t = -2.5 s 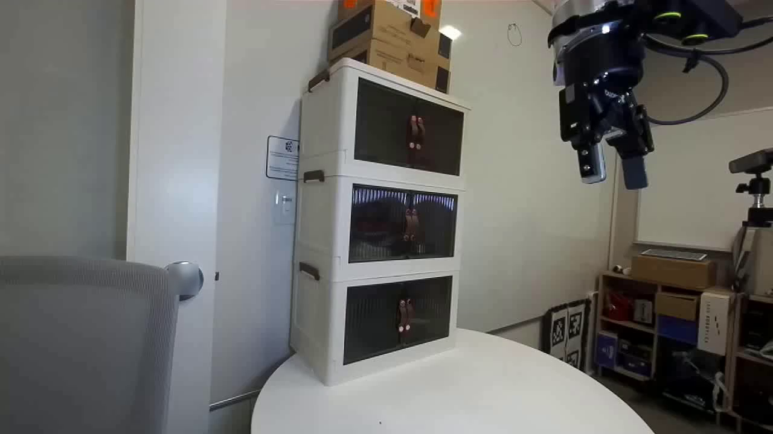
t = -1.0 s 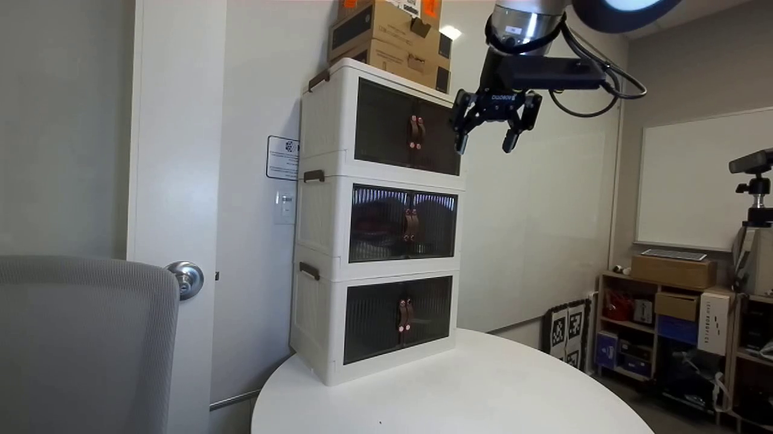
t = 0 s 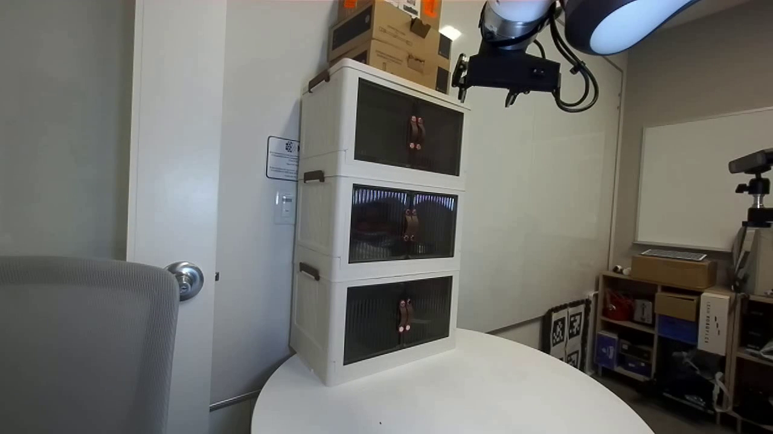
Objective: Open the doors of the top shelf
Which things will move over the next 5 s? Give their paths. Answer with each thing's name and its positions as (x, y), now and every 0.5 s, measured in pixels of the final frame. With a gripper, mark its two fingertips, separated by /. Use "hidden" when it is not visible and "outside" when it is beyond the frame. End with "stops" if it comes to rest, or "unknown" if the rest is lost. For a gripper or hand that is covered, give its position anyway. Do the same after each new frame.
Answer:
gripper: (503, 102)/(462, 98) (525, 113)/(481, 112) (511, 121)/(472, 116) (467, 142)/(433, 136) (448, 137)/(418, 131) (443, 142)/(414, 137) (433, 138)/(405, 134) (435, 132)/(406, 128) (447, 131)/(419, 129) (451, 131)/(423, 130) (464, 124)/(435, 126)

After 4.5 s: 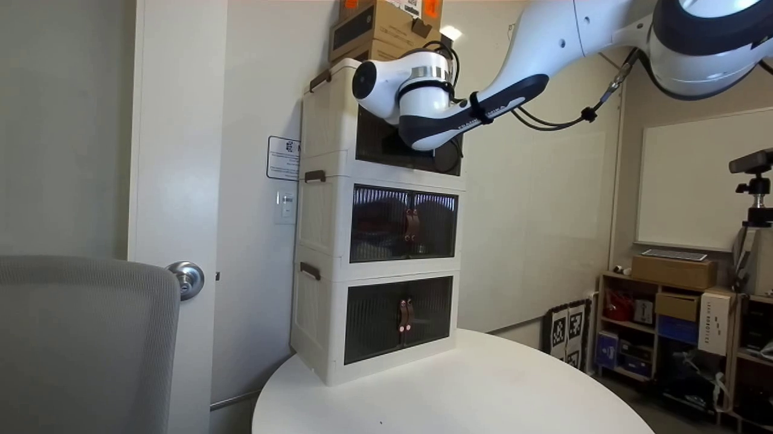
gripper: (452, 131)/(424, 130) (465, 124)/(435, 126) (468, 119)/(436, 121) (455, 122)/(420, 121) (416, 139)/(375, 133) (404, 149)/(362, 139) (416, 142)/(376, 129) (439, 152)/(398, 141) (476, 132)/(434, 128) (485, 104)/(451, 93) (497, 118)/(467, 101)

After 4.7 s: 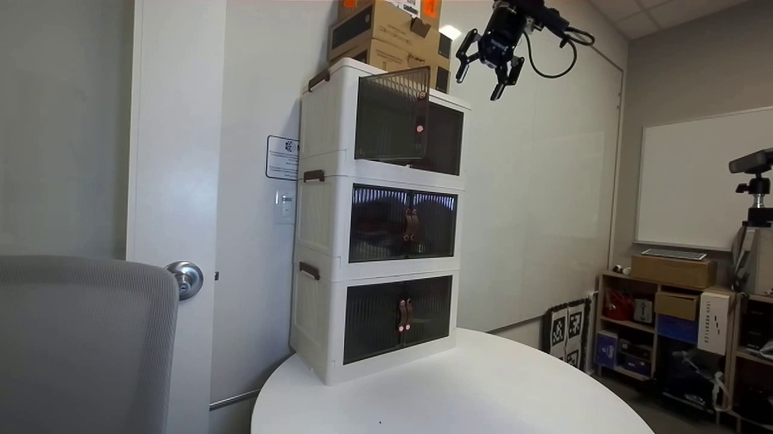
gripper: (493, 102)/(461, 86) (490, 135)/(460, 121) (488, 133)/(459, 118) (488, 133)/(459, 118) (488, 133)/(459, 118) (488, 133)/(459, 118) (477, 120)/(450, 101) (474, 125)/(447, 108) (454, 132)/(429, 118) (442, 137)/(422, 120) (441, 135)/(427, 118)

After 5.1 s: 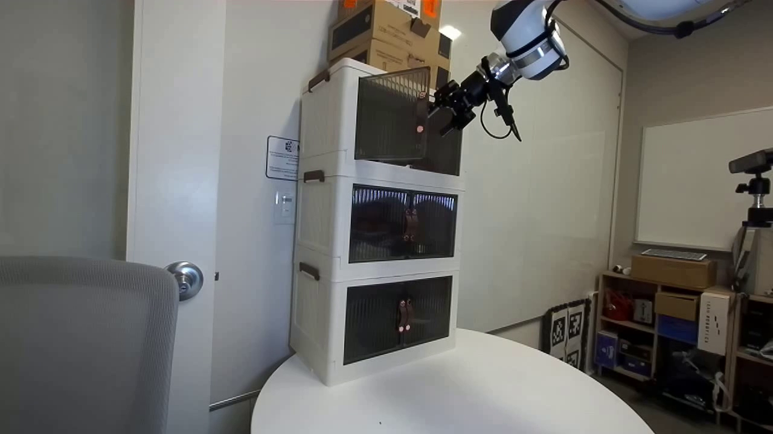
gripper: (441, 135)/(427, 119) (440, 137)/(426, 123) (434, 142)/(419, 128) (425, 136)/(411, 120) (424, 135)/(411, 119) (418, 142)/(407, 127) (414, 156)/(408, 139) (425, 149)/(416, 134) (431, 136)/(418, 120) (424, 138)/(411, 120) (418, 139)/(405, 121)

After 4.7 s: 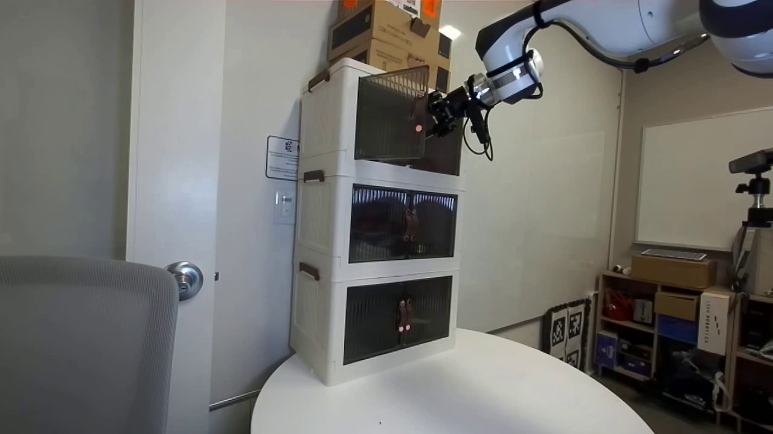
tinted ribbed cabinet door with brown handle: (437, 137) (438, 137) (439, 136) (448, 136) (457, 136) (471, 137) (478, 138) (480, 138) stops
gripper: (421, 139)/(409, 121) (418, 140)/(407, 122) (423, 138)/(419, 122) (438, 138)/(443, 121) (458, 135)/(468, 117) (480, 133)/(489, 114) (509, 138)/(509, 118) (520, 131)/(507, 116) (529, 125)/(506, 116) (553, 73)/(521, 75) (509, 57)/(476, 54)

